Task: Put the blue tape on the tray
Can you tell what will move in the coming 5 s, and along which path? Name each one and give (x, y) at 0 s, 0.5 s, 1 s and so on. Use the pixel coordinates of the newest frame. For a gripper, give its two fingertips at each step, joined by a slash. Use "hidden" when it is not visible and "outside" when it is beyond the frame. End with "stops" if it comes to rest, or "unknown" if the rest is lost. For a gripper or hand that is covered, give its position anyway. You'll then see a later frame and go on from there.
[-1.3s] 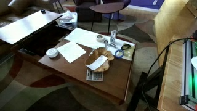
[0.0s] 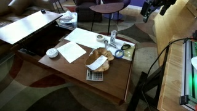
robot gripper: (145, 22)/(162, 15) (144, 30)/(160, 25) (143, 38)/(158, 35) (142, 46)/(157, 45) (139, 51)/(152, 51) (128, 51)/(140, 49) (125, 52)/(136, 49) (122, 53)/(132, 50) (120, 54)/(128, 51) (122, 54)/(125, 53) (121, 52)/(123, 52)

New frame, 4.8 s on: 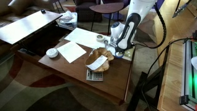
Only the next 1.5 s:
blue tape roll: (119, 54) (117, 50) (109, 52) (104, 54)
robot gripper: (122, 54)/(124, 53) (120, 50)/(122, 49) (112, 52)/(114, 51) (107, 54)/(109, 53)

